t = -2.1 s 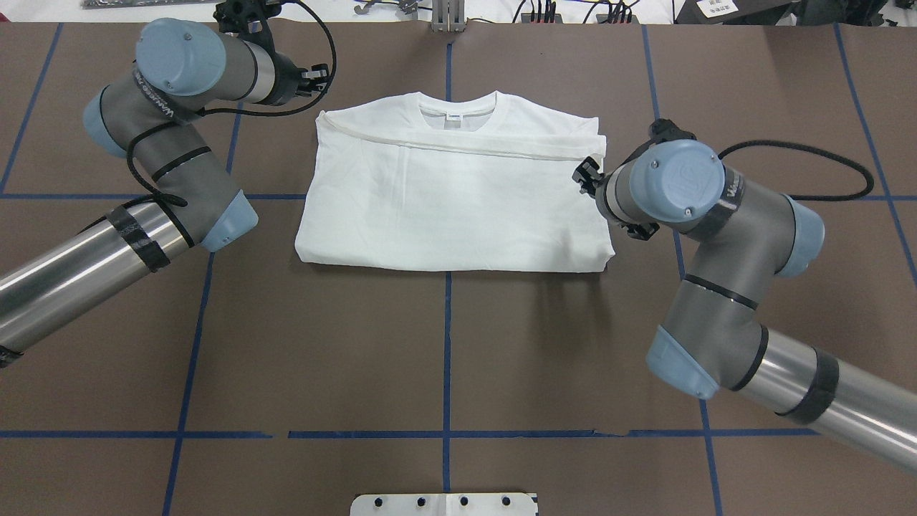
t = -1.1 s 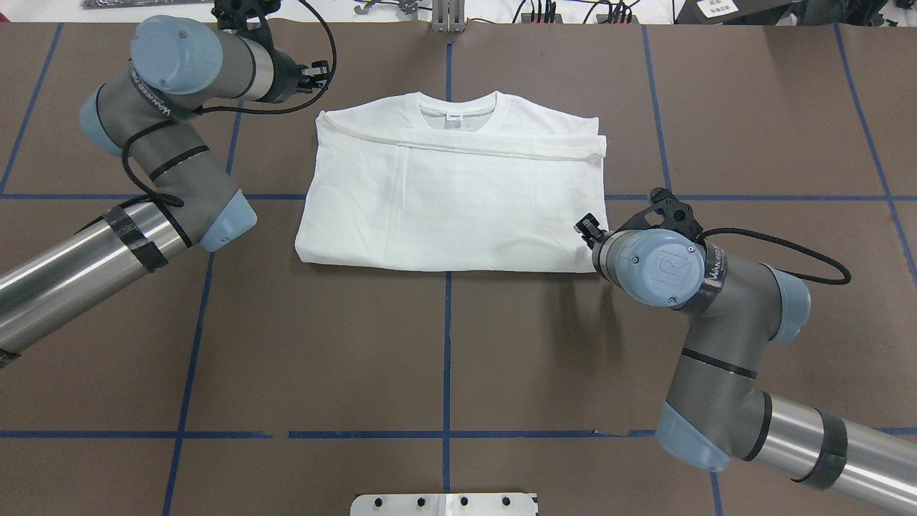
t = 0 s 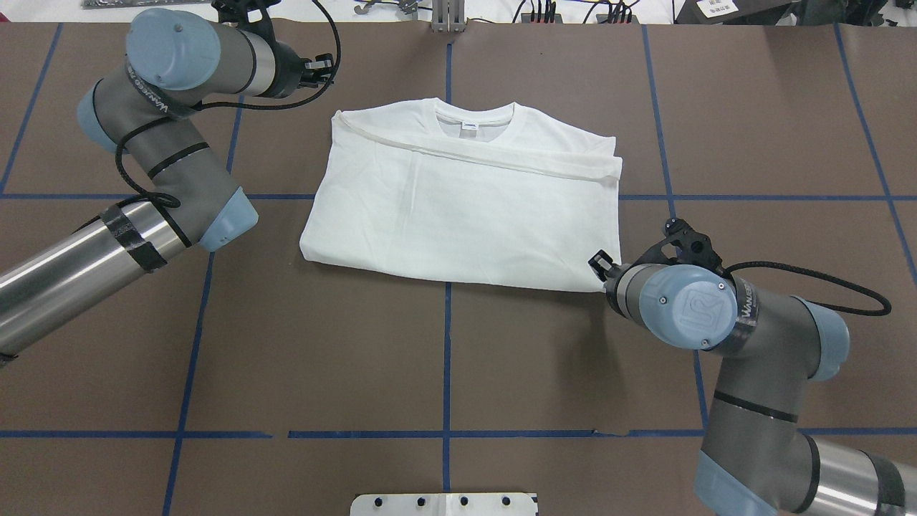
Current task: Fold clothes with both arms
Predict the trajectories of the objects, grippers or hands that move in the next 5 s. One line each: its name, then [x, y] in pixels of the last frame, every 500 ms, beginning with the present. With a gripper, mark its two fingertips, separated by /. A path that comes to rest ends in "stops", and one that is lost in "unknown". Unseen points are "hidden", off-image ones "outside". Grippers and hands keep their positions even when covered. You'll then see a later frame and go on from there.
white T-shirt: [466, 198] [508, 254] [537, 304] [547, 334] [547, 334] [547, 334] [547, 334] [547, 334] [547, 334] [544, 332] [520, 321]
robot's left gripper: [317, 81]/[331, 78] [320, 81]/[334, 78] [334, 100]/[348, 98] [324, 129]/[341, 126] [319, 212]/[349, 202] [338, 304]/[366, 288] [353, 328]/[381, 312] [361, 319]/[389, 303] [356, 319]/[381, 304] [365, 313]/[370, 311] [345, 266]/[345, 266]
robot's right gripper: [611, 283]/[611, 283] [625, 394]/[625, 394] [640, 502]/[648, 507] [613, 419]/[659, 453] [585, 273]/[642, 309] [589, 221]/[650, 243] [596, 200]/[659, 216] [599, 197]/[662, 213] [603, 199]/[665, 215] stops

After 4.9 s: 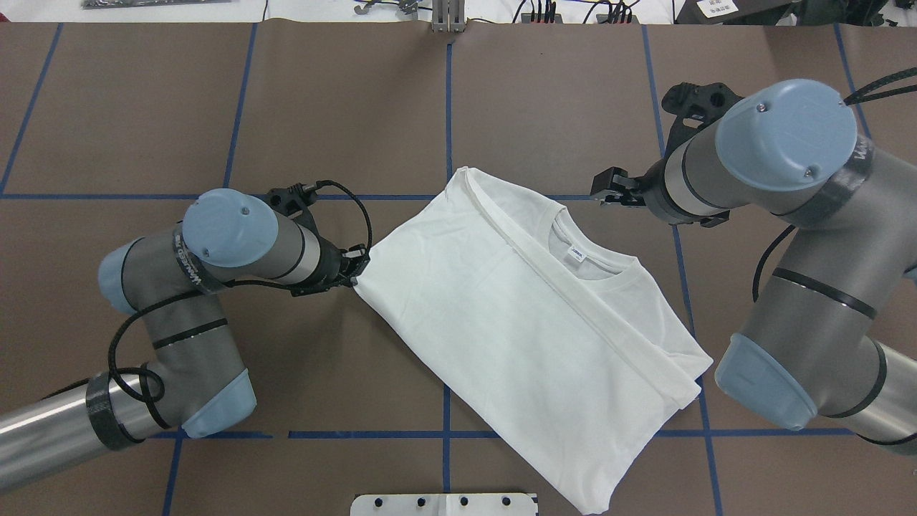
white T-shirt: [533, 327] [455, 288] [427, 257] [421, 245] [417, 235] stops
robot's left gripper: [352, 280]/[353, 280] [303, 185]/[304, 185] [325, 115]/[325, 115] [333, 101]/[334, 100] [322, 85]/[334, 81] [260, 77]/[286, 70] [212, 84]/[238, 80] [198, 96]/[224, 92] [193, 101]/[221, 97] stops
robot's right gripper: [606, 201]/[669, 217] [607, 201]/[669, 217] [606, 200]/[668, 216] [602, 199]/[664, 215] [589, 200]/[651, 216] [530, 228]/[592, 238] [443, 274]/[504, 271] [418, 297]/[473, 280] [431, 325]/[482, 302] [433, 352]/[483, 328] [440, 365]/[489, 340]

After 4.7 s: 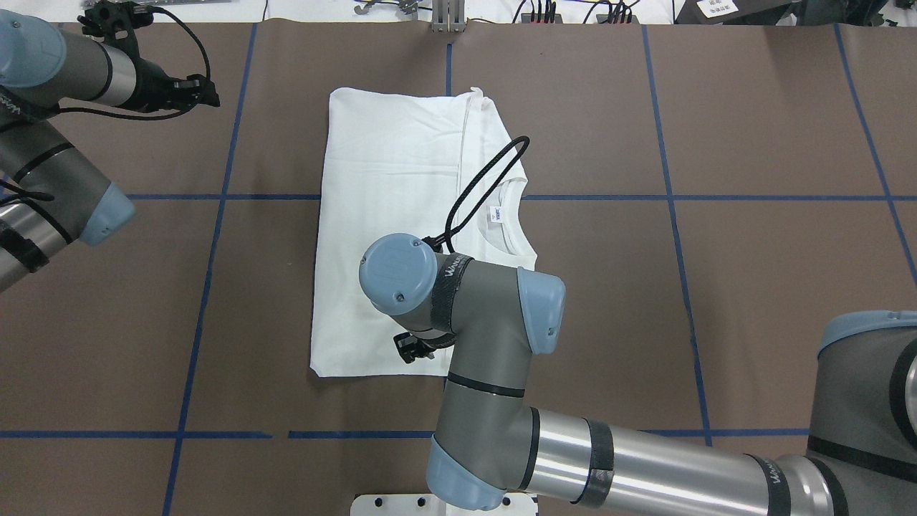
robot's right gripper: [435, 357]/[485, 332] [440, 369]/[489, 343] [445, 375]/[493, 350] [490, 372]/[538, 345] [551, 373]/[601, 343] [496, 360]/[546, 330] [438, 347]/[489, 324] [439, 360]/[488, 338] [457, 363]/[505, 342] [504, 360]/[554, 337] [553, 360]/[604, 336]

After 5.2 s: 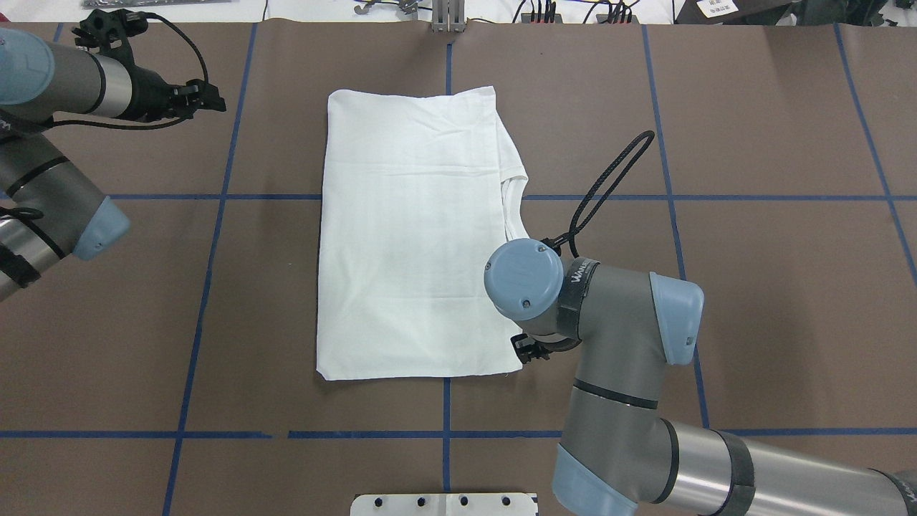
robot's left gripper: [193, 112]/[224, 105] [195, 112]/[225, 106] [204, 111]/[234, 105] [238, 119]/[267, 116] [254, 129]/[283, 130] stops
robot's right gripper: [548, 353]/[600, 330] [509, 324]/[566, 319] [483, 315]/[537, 333] [491, 309]/[530, 346] [508, 331]/[538, 375] [494, 361]/[527, 406] [495, 350]/[528, 393] [485, 342]/[516, 384] [488, 340]/[513, 374] [494, 343]/[513, 369] [504, 351]/[506, 354]

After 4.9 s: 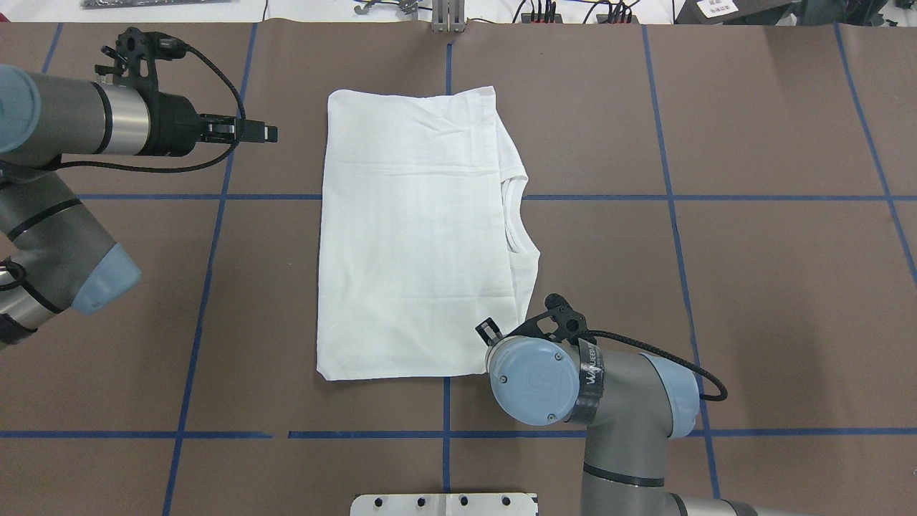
white T-shirt: [421, 236] [423, 236] [427, 243] [433, 250] [437, 258] [438, 265] [438, 265] [438, 265] [438, 265] [443, 268] [450, 280]
robot's left gripper: [247, 132]/[277, 134] [251, 132]/[280, 135] [291, 162]/[320, 160] [332, 267]/[361, 256] [331, 364]/[361, 347] [329, 404]/[360, 385] [329, 411]/[356, 394] [331, 410]/[351, 398] [339, 402]/[341, 401] [349, 401]/[349, 400] [361, 413]/[361, 413]
robot's right gripper: [504, 352]/[506, 355] [509, 353]/[511, 355] [513, 359]/[514, 362] [521, 364]/[523, 366] [523, 381]/[525, 383] [521, 387]/[523, 389] [521, 387]/[523, 389] [522, 385]/[524, 388] [521, 385]/[523, 388] [527, 388]/[529, 390] [549, 401]/[552, 404]

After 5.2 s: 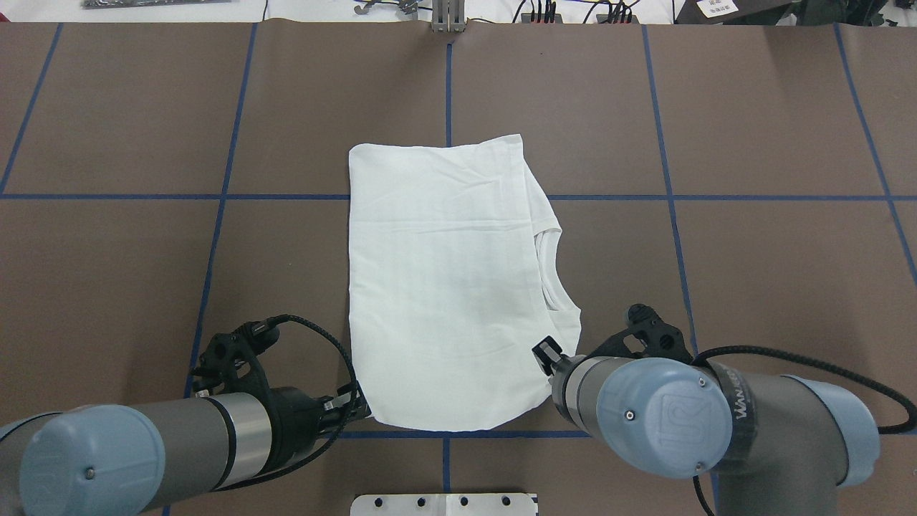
white T-shirt: [453, 285] [453, 242] [451, 230] [449, 221] [447, 212] stops
robot's left gripper: [366, 403]/[366, 402] [382, 283]/[383, 283] [376, 192]/[377, 192] [367, 152]/[367, 152] [358, 146]/[359, 146] [328, 133]/[348, 128] [277, 102]/[324, 102] [187, 85]/[233, 98] [114, 96]/[161, 112] [37, 126]/[85, 146] outside/[3, 152]
robot's right gripper: [555, 376]/[557, 379] [552, 265]/[554, 268] [539, 195]/[541, 198] [522, 151]/[524, 153] [508, 139]/[511, 143] [513, 111]/[533, 130] [601, 89]/[644, 113] [760, 85]/[810, 98] [843, 114]/[894, 120] [874, 134]/outside [894, 151]/outside

